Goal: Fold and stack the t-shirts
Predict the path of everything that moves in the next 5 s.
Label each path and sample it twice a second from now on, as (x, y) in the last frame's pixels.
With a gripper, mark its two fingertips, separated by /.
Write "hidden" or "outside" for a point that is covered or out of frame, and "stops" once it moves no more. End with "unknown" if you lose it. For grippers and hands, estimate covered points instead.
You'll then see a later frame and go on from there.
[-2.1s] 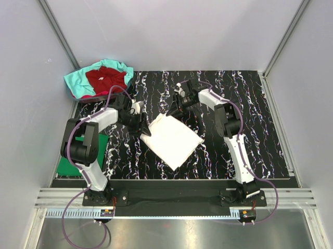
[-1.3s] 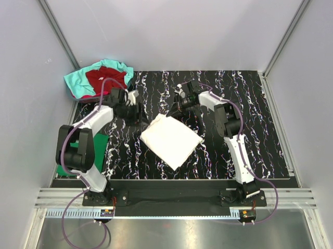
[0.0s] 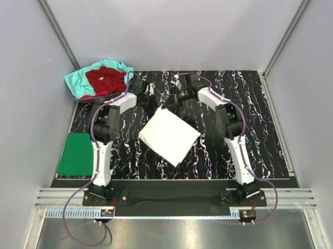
white t-shirt: (169, 136) (169, 137) (169, 137) (169, 137) (166, 137) (164, 137) (163, 130) (163, 130) (163, 130) (186, 137) (190, 140)
robot's left gripper: (161, 114)/(161, 114) (160, 114)/(161, 114) (149, 106)/(152, 106) (155, 130)/(155, 130) (145, 136)/(145, 136) (143, 124)/(146, 123) (138, 128)/(144, 126) (137, 126)/(143, 124) (135, 126)/(139, 125) (159, 142)/(162, 140) (157, 130)/(166, 128)
robot's right gripper: (162, 109)/(162, 109) (162, 115)/(162, 115) (164, 114)/(164, 114) (164, 114)/(164, 114) (163, 114)/(164, 114) (163, 113)/(164, 113) (160, 104)/(160, 104) (160, 103)/(162, 107) (178, 95)/(182, 99) (195, 122)/(202, 127) (210, 122)/(220, 128)

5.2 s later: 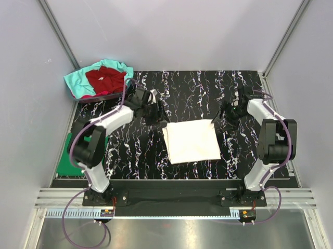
white t-shirt: (191, 141) (191, 141) (191, 141) (191, 141) (190, 139) (186, 139) (186, 140) (185, 138) (184, 136) stops
robot's left gripper: (160, 124)/(169, 122) (165, 124)/(173, 123) (167, 126)/(174, 124) (170, 124)/(172, 123) (170, 116)/(170, 116) (165, 125)/(165, 125) (159, 129)/(159, 129) (158, 126)/(158, 126) (151, 120)/(157, 118) (152, 115)/(159, 113) (164, 122)/(167, 121)
robot's right gripper: (212, 123)/(222, 130) (211, 125)/(219, 132) (210, 120)/(215, 125) (210, 120)/(210, 120) (211, 117)/(211, 117) (209, 122)/(209, 122) (200, 118)/(200, 118) (199, 114)/(199, 114) (199, 114)/(200, 114) (202, 110)/(206, 112) (190, 117)/(190, 117)

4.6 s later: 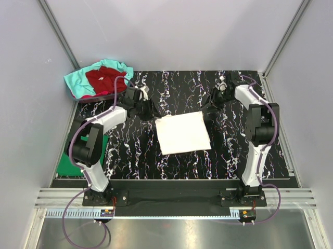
robot's left gripper: (157, 118)/(161, 117) (164, 123)/(167, 121) (165, 120)/(171, 118) (169, 143)/(171, 142) (167, 147)/(169, 146) (167, 151)/(169, 150) (160, 153)/(165, 151) (133, 143)/(140, 136) (127, 151)/(133, 142) (128, 151)/(134, 141) (131, 152)/(138, 139)
robot's right gripper: (201, 109)/(205, 111) (190, 117)/(190, 117) (194, 111)/(197, 113) (178, 138)/(178, 138) (190, 144)/(190, 144) (195, 148)/(196, 148) (202, 138)/(205, 141) (172, 158)/(185, 148) (177, 168)/(180, 153) (171, 160)/(172, 150) (173, 150)/(173, 149)

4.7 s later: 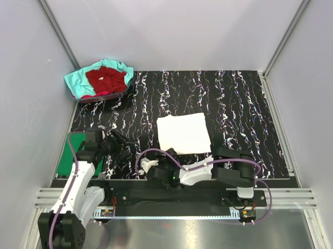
white t-shirt: (183, 134) (183, 135) (183, 135) (185, 134) (185, 133) (185, 133) (185, 133) (185, 133) (182, 134) (174, 135) (152, 133)
robot's left gripper: (129, 152)/(135, 142) (135, 150)/(141, 136) (157, 143)/(161, 129) (162, 144)/(165, 130) (162, 147)/(167, 133) (167, 145)/(170, 131) (166, 142)/(168, 128) (166, 141)/(169, 127) (168, 136)/(170, 127) (164, 134)/(164, 133) (136, 131)/(137, 131)
robot's right gripper: (170, 158)/(171, 149) (172, 149)/(172, 149) (174, 147)/(174, 146) (177, 145)/(177, 144) (178, 142)/(178, 142) (178, 142)/(179, 141) (179, 142)/(179, 142) (179, 142)/(179, 141) (179, 143)/(179, 142) (178, 151)/(189, 136) (186, 147)/(201, 135)

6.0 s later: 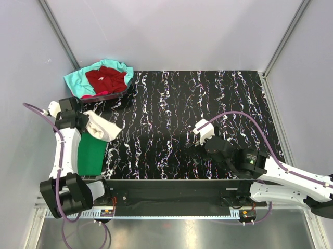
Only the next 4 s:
white t-shirt: (100, 127) (94, 131) (91, 134) (92, 138) (90, 142) (89, 146) (83, 154) stops
robot's left gripper: (83, 122)/(84, 121) (75, 126)/(75, 125) (70, 128)/(71, 127) (73, 135)/(73, 133) (71, 146)/(71, 145) (72, 159)/(73, 158) (68, 171)/(74, 153) (67, 167)/(69, 160) (93, 142)/(101, 133)
robot's right gripper: (190, 150)/(206, 138) (190, 150)/(206, 138) (189, 150)/(205, 138) (190, 150)/(206, 138) (190, 150)/(206, 138) (190, 151)/(206, 139) (190, 151)/(206, 139) (190, 151)/(206, 139) (186, 153)/(203, 144)

